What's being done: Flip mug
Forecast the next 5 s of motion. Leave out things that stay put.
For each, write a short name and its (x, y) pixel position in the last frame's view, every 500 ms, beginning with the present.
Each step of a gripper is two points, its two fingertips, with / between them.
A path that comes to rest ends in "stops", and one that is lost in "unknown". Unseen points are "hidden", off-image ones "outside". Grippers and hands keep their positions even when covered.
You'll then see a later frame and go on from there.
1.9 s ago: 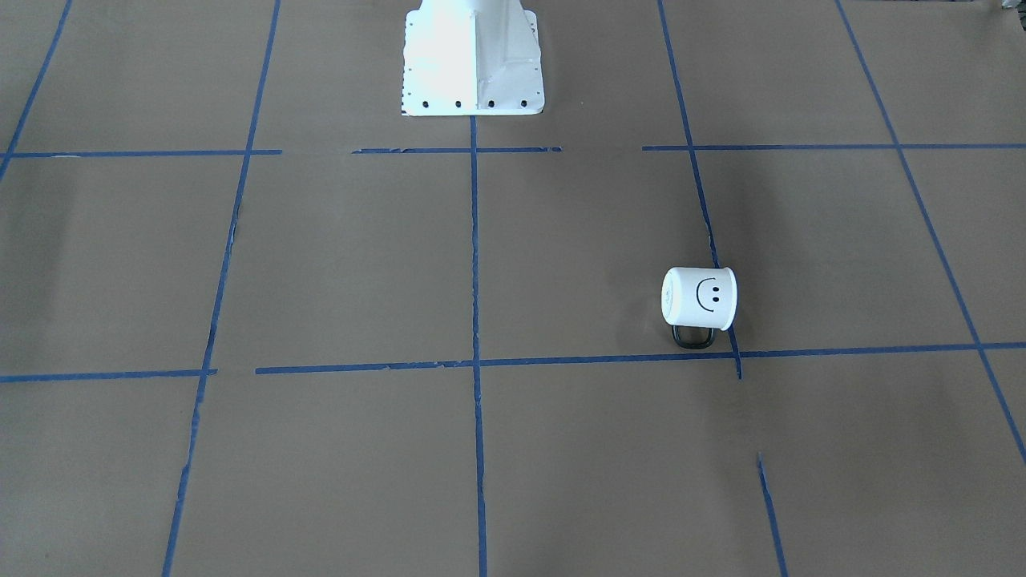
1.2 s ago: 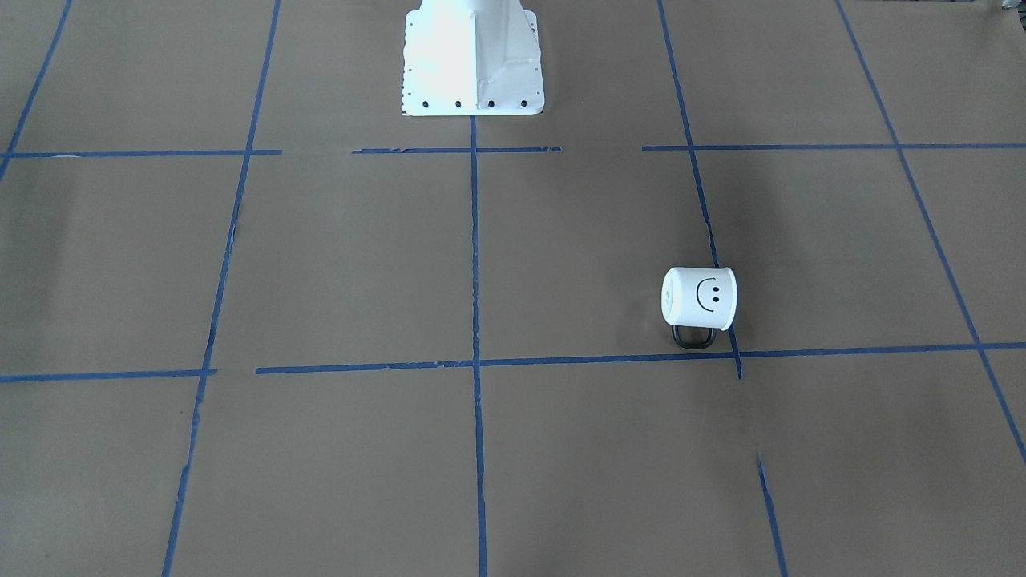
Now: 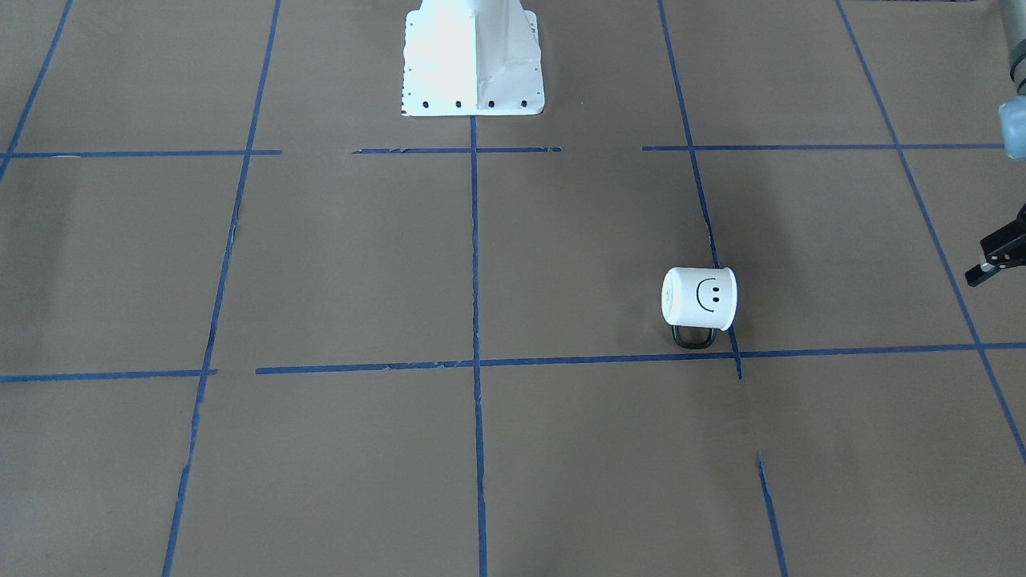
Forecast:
robot's left gripper: outside/(972, 281) (925, 300)/(879, 277) (859, 287)/(823, 263) (826, 276)/(796, 252) (776, 279)/(750, 258) (760, 289)/(738, 271) (733, 301)/(712, 285) (719, 302)/(699, 288) (705, 301)/(695, 295) (696, 298)/(690, 294) (684, 291)/(680, 288)

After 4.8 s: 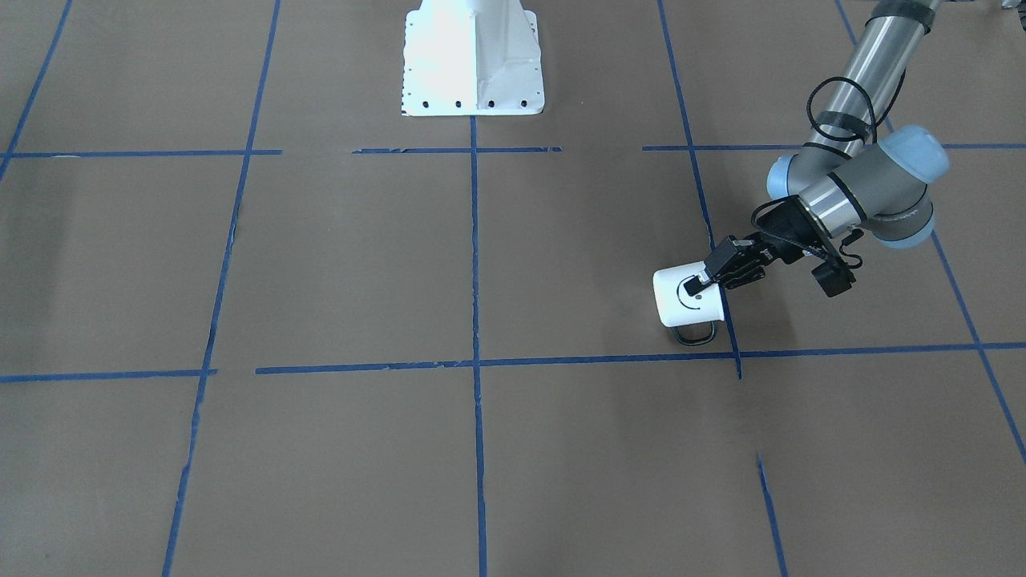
white smiley mug with black handle: (688, 298) (674, 291) (661, 284) (638, 277) (592, 272) (545, 267) (508, 262) (495, 259) (482, 256) (473, 254) (470, 253)
robot's left gripper: (691, 295)/(686, 292) (677, 286)/(675, 285) (667, 278)/(666, 277) (628, 270)/(627, 269) (575, 268)/(573, 267) (518, 259)/(515, 258) (470, 253)/(466, 253) (454, 260)/(450, 260) (452, 255)/(449, 254) (449, 256)/(442, 255) (470, 255)/(416, 247)

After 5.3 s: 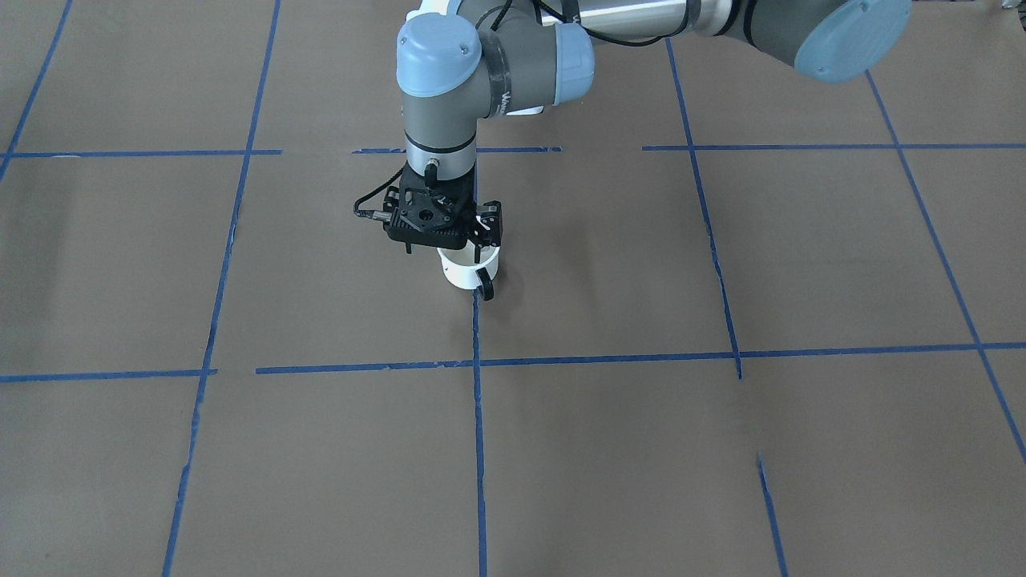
robot's left gripper: (476, 259)/(416, 249) (541, 248)/(476, 231) (670, 272)/(601, 247) (783, 294)/(712, 267) (945, 300)/(872, 275) outside/(1023, 254) outside outside outside stops

